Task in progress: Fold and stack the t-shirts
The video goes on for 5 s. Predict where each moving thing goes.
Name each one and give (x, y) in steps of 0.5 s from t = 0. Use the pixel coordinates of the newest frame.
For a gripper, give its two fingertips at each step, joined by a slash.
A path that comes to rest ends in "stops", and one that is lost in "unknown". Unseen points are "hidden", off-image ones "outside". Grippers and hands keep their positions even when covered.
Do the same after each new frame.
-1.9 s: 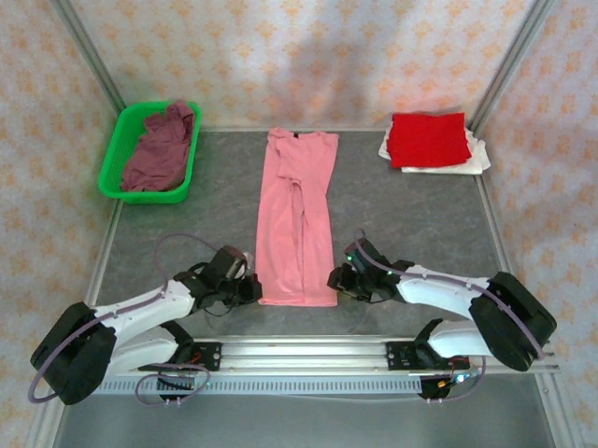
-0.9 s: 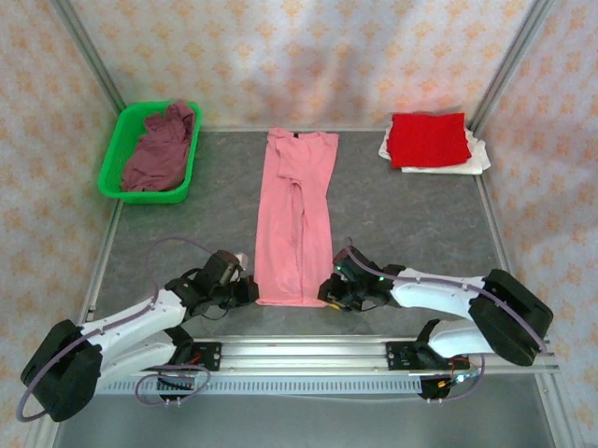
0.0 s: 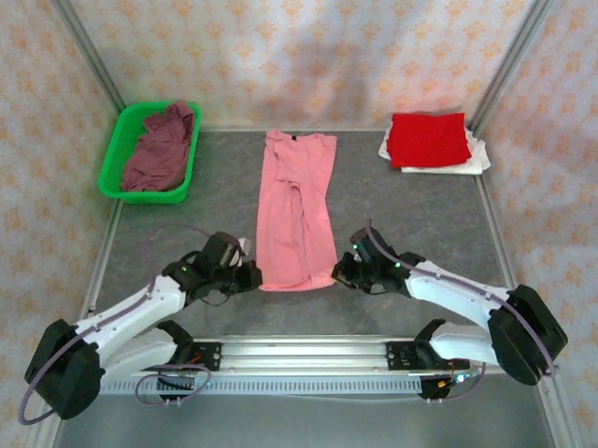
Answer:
pink t-shirt: (296, 215) (294, 201) (292, 189) (293, 185) (293, 183) (293, 183) (293, 183) (293, 183) (293, 186) (291, 196) (291, 197)
robot's left gripper: (264, 282)/(264, 282) (254, 222)/(254, 222) (254, 189)/(254, 189) (262, 167)/(262, 167) (247, 178)/(259, 177) (273, 186)/(280, 185) (273, 149)/(280, 149) (270, 184)/(276, 184) (266, 227)/(268, 227) (255, 249)/(262, 247) (251, 250)/(260, 246)
robot's right gripper: (331, 277)/(331, 277) (321, 221)/(321, 221) (320, 193)/(320, 193) (321, 178)/(323, 179) (328, 180)/(335, 183) (306, 189)/(307, 189) (315, 173)/(316, 173) (311, 190)/(311, 190) (306, 225)/(306, 225) (318, 239)/(320, 240) (322, 233)/(329, 235)

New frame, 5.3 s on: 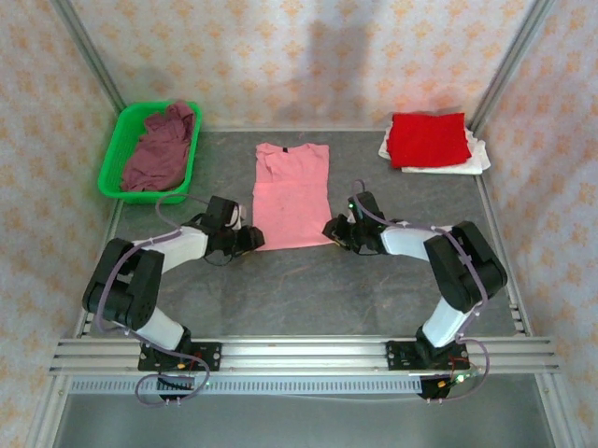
pink t-shirt: (292, 198) (292, 198) (292, 198) (292, 198) (291, 198) (288, 211) (285, 222) (284, 205) (281, 199) (283, 192) (285, 189)
robot's left gripper: (256, 247)/(266, 243) (255, 249)/(264, 245) (260, 248)/(267, 245) (266, 247)/(266, 247) (264, 246)/(264, 246) (255, 262)/(255, 262) (251, 265)/(251, 265) (248, 197)/(248, 197) (251, 165)/(251, 165) (242, 174)/(258, 168) (257, 211)/(267, 208)
robot's right gripper: (323, 233)/(329, 236) (330, 230)/(336, 234) (329, 233)/(336, 236) (327, 234)/(334, 238) (330, 237)/(331, 238) (329, 255)/(329, 255) (329, 249)/(329, 249) (321, 182)/(321, 182) (315, 162)/(316, 162) (324, 160)/(332, 164) (301, 202)/(303, 203)

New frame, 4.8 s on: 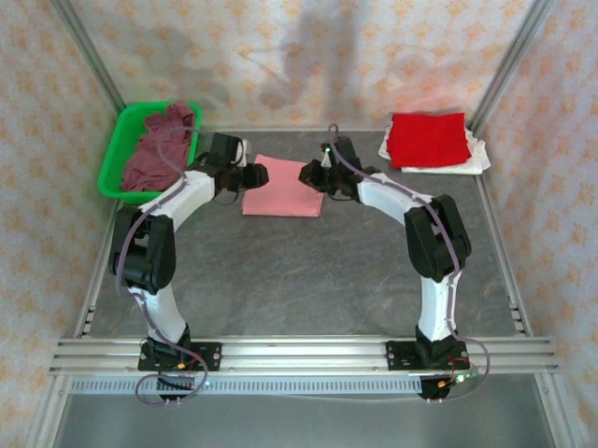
pink t-shirt: (284, 188) (287, 191) (288, 191) (287, 192) (287, 192) (286, 190) (295, 186) (365, 145) (385, 132) (417, 130) (422, 137)
robot's left gripper: (256, 181)/(268, 178) (255, 213)/(265, 210) (257, 181)/(269, 178) (257, 202)/(268, 199) (258, 201)/(269, 199) (259, 201)/(269, 198) (246, 184)/(267, 177) (255, 174)/(278, 169) (255, 179)/(278, 175) (257, 182)/(280, 178) (256, 184)/(279, 180)
robot's right gripper: (299, 177)/(302, 178) (303, 207)/(306, 207) (322, 186)/(335, 193) (323, 191)/(338, 199) (308, 191)/(321, 199) (296, 191)/(301, 193) (310, 183)/(311, 183) (369, 122)/(370, 122) (398, 114)/(399, 114) (431, 110)/(432, 110) (446, 118)/(456, 117)

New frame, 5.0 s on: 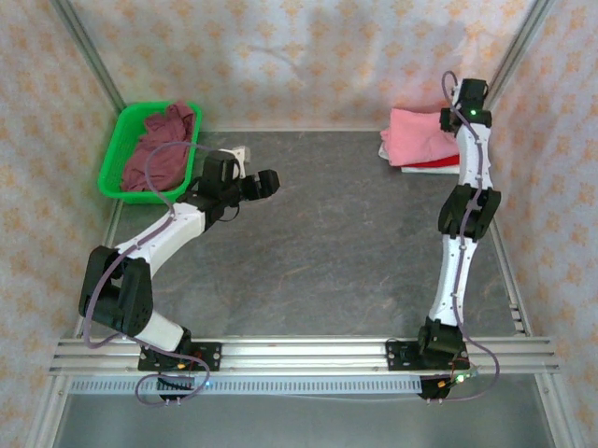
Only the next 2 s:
robot's left gripper: (256, 184)/(279, 180) (253, 182)/(277, 180) (197, 171)/(236, 176) (180, 211)/(215, 210) (179, 192)/(214, 190)
robot's right gripper: (446, 118)/(457, 117) (453, 121)/(478, 122) (372, 151)/(408, 145) (402, 205)/(437, 209) (406, 204)/(439, 208)

